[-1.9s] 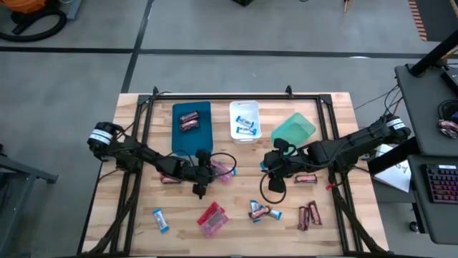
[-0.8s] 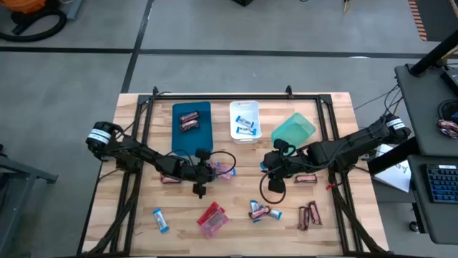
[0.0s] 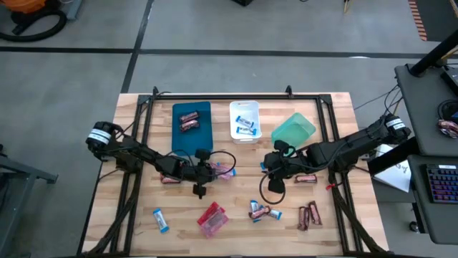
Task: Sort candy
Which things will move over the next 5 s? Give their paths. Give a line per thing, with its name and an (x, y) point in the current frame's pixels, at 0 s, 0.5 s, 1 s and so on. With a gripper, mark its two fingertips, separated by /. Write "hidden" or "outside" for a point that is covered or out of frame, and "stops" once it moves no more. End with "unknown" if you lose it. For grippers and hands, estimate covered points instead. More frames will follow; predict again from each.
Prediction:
pink candy packet: (220, 170) (220, 170) (220, 170) (218, 171) (218, 172) (218, 172) (218, 172) (218, 172) (219, 170) (228, 171) (232, 172)
robot's left gripper: (214, 171)/(214, 172) (214, 170)/(213, 173) (213, 171)/(213, 173) (211, 171)/(211, 171) (210, 174)/(210, 174) (210, 173)/(210, 175) (210, 172)/(210, 176) (210, 173)/(210, 174) (212, 171)/(212, 171) (224, 175)/(224, 175) (226, 173)/(226, 173)
robot's right gripper: (262, 171)/(264, 164) (262, 171)/(263, 164) (262, 172)/(263, 164) (262, 172)/(263, 164) (262, 172)/(263, 164) (262, 172)/(263, 164) (262, 172)/(263, 164) (262, 172)/(263, 164) (260, 172)/(261, 165) (243, 172)/(244, 164) (241, 180)/(240, 170)

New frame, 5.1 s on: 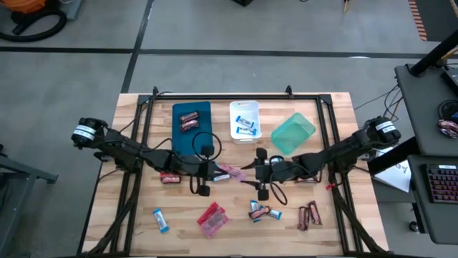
pink candy packet: (233, 172) (223, 175) (223, 174) (223, 174) (223, 169) (225, 162) (225, 161) (224, 161) (226, 160) (230, 159) (245, 154)
robot's left gripper: (226, 173)/(226, 173) (224, 172)/(224, 172) (215, 173)/(215, 173) (215, 173)/(215, 173) (214, 170)/(214, 170) (212, 166)/(212, 166) stops
robot's right gripper: (241, 180)/(241, 169) (244, 180)/(244, 170) (231, 181)/(233, 171) (220, 180)/(223, 171) (219, 176)/(222, 168) (220, 173)/(221, 169) (222, 169)/(223, 162) (222, 164)/(224, 154) (224, 163)/(225, 157) (225, 162)/(225, 162) (243, 155)/(243, 155)

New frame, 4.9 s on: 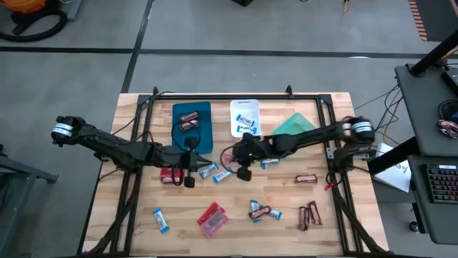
pink candy packet: (233, 158) (278, 141) (289, 139) (285, 141) stops
robot's left gripper: (212, 163)/(212, 163) (212, 163)/(212, 163) (213, 161)/(213, 161) (212, 161)/(212, 161) (210, 167)/(210, 167) (218, 173)/(218, 177) (222, 171)/(224, 180) (220, 172)/(221, 178) (221, 175)/(222, 178) (229, 154)/(229, 156) (232, 149)/(232, 151)
robot's right gripper: (234, 159)/(234, 159) (280, 135)/(280, 135) (286, 137)/(287, 136) (282, 137)/(287, 134) (273, 145)/(276, 142) (273, 155)/(275, 151) (272, 156)/(274, 152) (270, 159)/(272, 155) (269, 159)/(272, 156) (269, 159)/(272, 156) (263, 161)/(265, 157)

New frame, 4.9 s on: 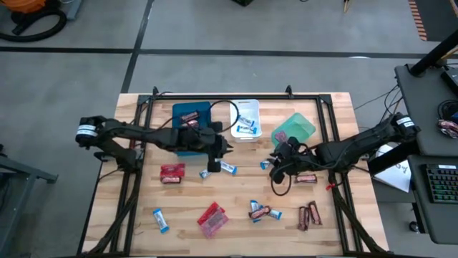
blue and white candy bar: (227, 167) (227, 167) (226, 167) (226, 167) (225, 168) (235, 147) (245, 125) (244, 125) stops
robot's left gripper: (232, 148)/(232, 150) (228, 147)/(228, 149) (219, 154)/(219, 157) (216, 160)/(216, 162) (215, 159)/(215, 162) (214, 159)/(214, 161) (210, 159)/(210, 161) (207, 159)/(208, 161) (206, 160)/(206, 162) (202, 167)/(203, 169) (204, 190)/(204, 192)
robot's right gripper: (267, 160)/(269, 156) (242, 169)/(244, 163) (228, 174)/(233, 162) (224, 172)/(228, 163) (225, 171)/(227, 168) (228, 168)/(229, 164) (245, 130)/(247, 126) (245, 115)/(246, 112) (242, 114)/(245, 107) (246, 128)/(249, 120) (251, 166)/(252, 157)

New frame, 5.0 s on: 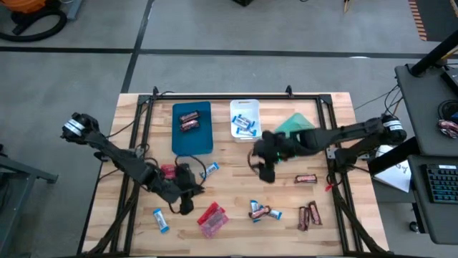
pink candy packet: (214, 224) (214, 224) (214, 224) (214, 224) (215, 224) (214, 223) (214, 218) (230, 191) (240, 170) (248, 159) (256, 147)
robot's left gripper: (204, 190)/(204, 192) (210, 214)/(209, 216) (212, 227)/(209, 236) (211, 224)/(208, 235) (212, 225)/(209, 233) (209, 229)/(209, 229) (211, 223)/(211, 223) (226, 197)/(226, 197) (237, 176)/(237, 176) (239, 168)/(239, 168) (236, 152)/(235, 158)
robot's right gripper: (251, 166)/(252, 157) (261, 194)/(260, 184) (262, 199)/(261, 189) (262, 200)/(262, 190) (262, 199)/(262, 189) (262, 199)/(262, 188) (261, 197)/(260, 186) (249, 195)/(248, 184) (245, 179)/(244, 168) (245, 161)/(245, 160) (248, 151)/(248, 151)

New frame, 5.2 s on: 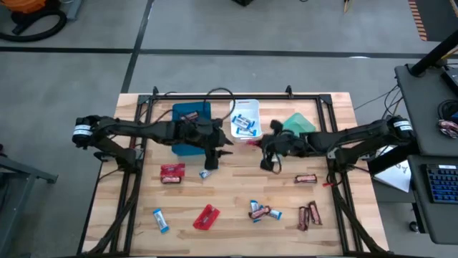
pink candy packet: (258, 143) (275, 136) (286, 135) (286, 137) (287, 138) (287, 139) hidden hidden hidden (287, 140) (287, 140)
robot's left gripper: (233, 145)/(232, 152) (219, 125)/(219, 132) (216, 125)/(216, 131) (216, 125)/(216, 132) (214, 127)/(214, 133) (214, 139)/(214, 145) (218, 147)/(218, 153) (219, 155)/(219, 162) (219, 156)/(219, 162) (219, 156)/(219, 162) (205, 158)/(205, 164)
robot's right gripper: (253, 142)/(253, 142) (292, 132)/(292, 132) (295, 139)/(295, 139) (294, 138)/(294, 137) (292, 133)/(297, 131) (280, 141)/(283, 137) (276, 160)/(276, 151) (274, 166)/(273, 158) (273, 167)/(273, 162) (269, 164)/(269, 163) (250, 131)/(250, 130)

